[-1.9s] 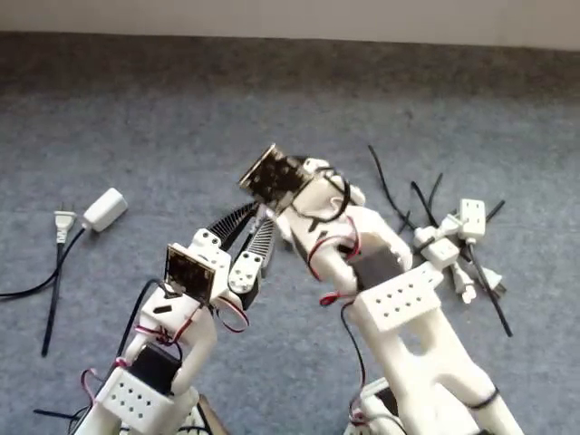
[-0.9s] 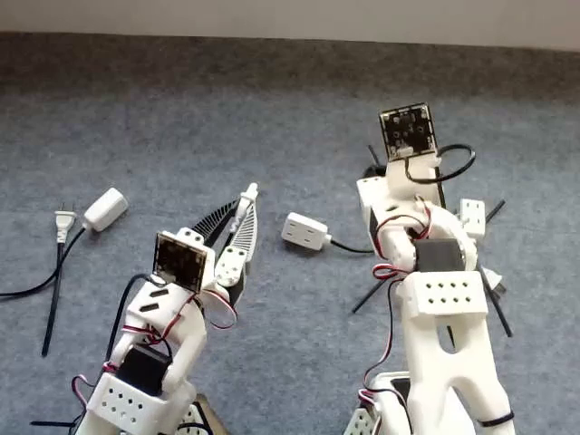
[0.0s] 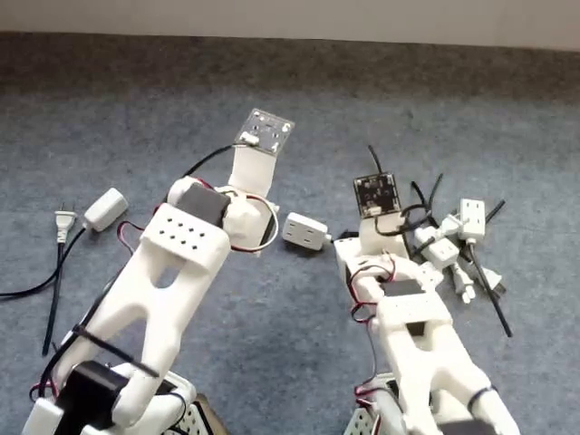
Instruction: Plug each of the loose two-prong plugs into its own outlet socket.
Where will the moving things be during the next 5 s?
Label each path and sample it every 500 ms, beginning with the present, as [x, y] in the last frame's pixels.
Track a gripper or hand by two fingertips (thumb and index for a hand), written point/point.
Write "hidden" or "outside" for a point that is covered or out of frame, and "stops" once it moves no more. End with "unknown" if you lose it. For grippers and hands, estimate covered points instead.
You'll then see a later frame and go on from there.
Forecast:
left gripper: [242, 230]/[256, 235] [256, 239]/[269, 243] [267, 240]/[280, 244] [278, 236]/[291, 241] [287, 233]/[299, 238] [287, 228]/[299, 234] [286, 227]/[299, 233] [286, 225]/[299, 230] stops
right gripper: [359, 239]/[391, 234] [355, 243]/[376, 240] [353, 245]/[370, 243] stops

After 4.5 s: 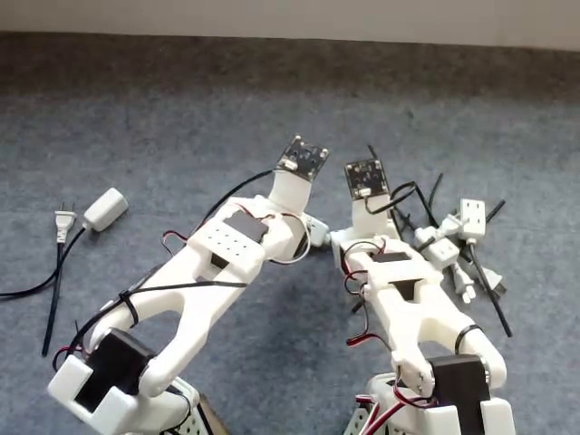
white two-prong plug with black cord: hidden hidden hidden hidden hidden hidden hidden [296, 241] [296, 268] stops
white outlet socket with black cord: [307, 228] [307, 227] [306, 226] [307, 228] [310, 235] [312, 238] [313, 238] [314, 238] [314, 249] stops
left gripper: [288, 226]/[301, 231] [289, 223]/[302, 227] [287, 221]/[300, 225] [287, 222]/[300, 226] [290, 228]/[303, 232] [289, 209]/[308, 215] [285, 175]/[315, 182] [281, 140]/[321, 149] [179, 103]/[244, 96] [137, 165]/[211, 155] [148, 192]/[217, 184]
right gripper: [353, 245]/[370, 243] [354, 245]/[371, 243] [364, 244]/[385, 243] [378, 241]/[402, 242] [399, 237]/[424, 240] [407, 236]/[433, 239] [407, 236]/[432, 239] [406, 236]/[431, 239] [400, 231]/[427, 235] [377, 209]/[408, 205] [345, 242]/[355, 214]

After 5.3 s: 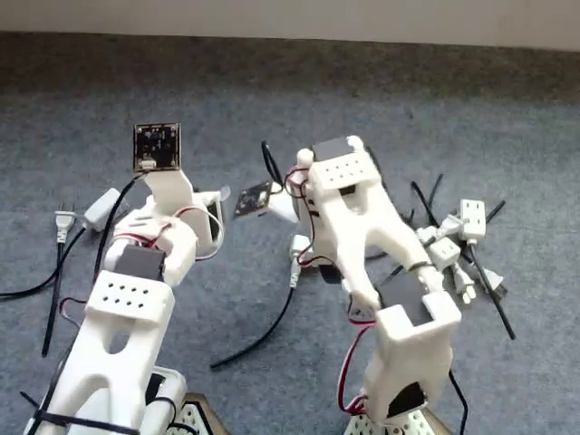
white two-prong plug with black cord: [296, 268] [294, 265] hidden [292, 259] [299, 239] [316, 189] [333, 140] hidden hidden [382, 14] hidden
white outlet socket with black cord: [314, 249] hidden hidden [312, 242] [312, 242] hidden hidden hidden [351, 73] [386, 38] [403, 36]
left gripper: [161, 199]/[225, 192] [150, 192]/[196, 176] [146, 186]/[180, 171] [149, 183]/[180, 169] [149, 183]/[180, 170] [149, 184]/[180, 171] [149, 185]/[180, 172] [151, 186]/[182, 174] stops
right gripper: [324, 270]/[319, 227] [317, 279]/[314, 233] [319, 249]/[317, 209] [318, 227]/[320, 193] [318, 234]/[325, 205] [333, 190]/[343, 164] [349, 146]/[362, 122] [353, 115]/[371, 89] [350, 91]/[374, 62] [382, 45]/[421, 20] [399, 37]/[451, 17]
human hand: outside outside outside outside outside outside outside outside [399, 433]/[365, 400] [441, 433]/[416, 369] [470, 433]/[444, 383]

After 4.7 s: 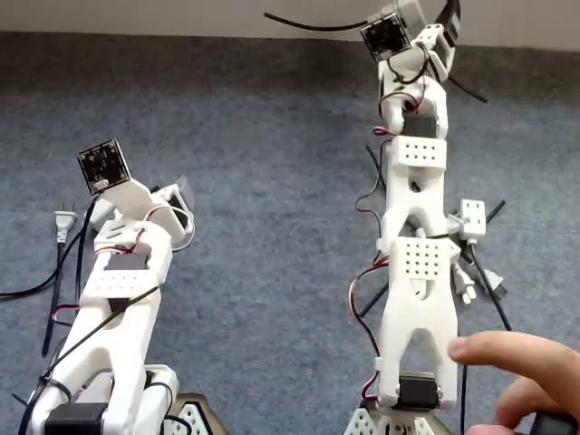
white two-prong plug with black cord: [382, 14] hidden hidden [387, 68] stops
white outlet socket with black cord: [410, 14] [399, 51] [411, 45] [409, 60] [408, 65] stops
white outlet socket with black cord: [472, 219] [472, 219] [472, 219] [472, 219] hidden hidden [472, 219] [472, 219] hidden hidden [489, 199]
right gripper: [404, 20]/[452, 0] [395, 48]/[450, 28] [402, 42]/[465, 22] [409, 42]/[461, 31] [432, 74]/[478, 70] [464, 128]/[508, 127] [494, 163]/[535, 170] [485, 195]/[526, 201] [451, 208]/[494, 216] [464, 198]/[499, 207] [477, 188]/[504, 198]
human hand: [469, 432]/[450, 349] [471, 433]/[440, 406] [507, 433]/[466, 433] [520, 433]/[479, 433] outside outside outside outside outside outside outside

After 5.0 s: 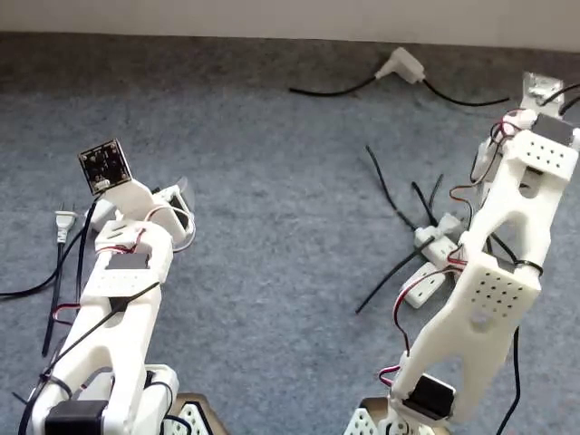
white outlet socket with black cord: [489, 199] hidden [405, 147] [370, 166] [311, 198] [275, 216] stops
left gripper: [154, 188]/[185, 177] [154, 188]/[185, 177] [154, 188]/[185, 177] [154, 188]/[184, 177] [153, 188]/[184, 177] [152, 188]/[183, 178] [152, 188]/[183, 178] [134, 193]/[166, 183] [87, 204]/[123, 198] [41, 215]/[79, 213] [35, 223]/[71, 220]
right gripper: [477, 188]/[504, 198] [513, 150]/[542, 159] [429, 141]/[455, 151] [360, 157]/[384, 168] [300, 189]/[326, 200] [260, 194]/[291, 206] [256, 150]/[298, 157] [274, 118]/[323, 114] [312, 120]/[359, 117] [350, 122]/[396, 119] [357, 124]/[402, 121]

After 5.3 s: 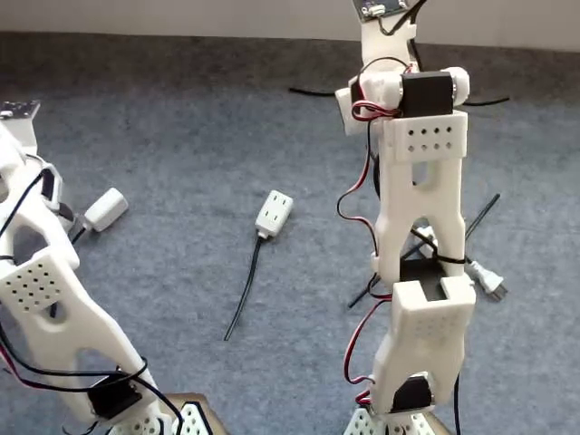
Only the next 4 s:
white two-prong plug with black cord: hidden hidden hidden hidden hidden hidden [210, 110] [245, 138] [292, 183]
left gripper: [38, 227]/[71, 223] [45, 229]/[74, 226] [53, 231]/[77, 230] [43, 185]/[66, 186] [40, 114]/[65, 116] [106, 83]/[134, 89] [194, 107]/[225, 118] [230, 137]/[263, 146] [277, 180]/[310, 191]
right gripper: [356, 125]/[401, 122] [356, 125]/[401, 122] [356, 125]/[401, 122] [356, 125]/[401, 122] [358, 125]/[403, 122] [384, 123]/[430, 123] [434, 121]/[479, 125] [457, 116]/[503, 122] [448, 78]/[500, 87]

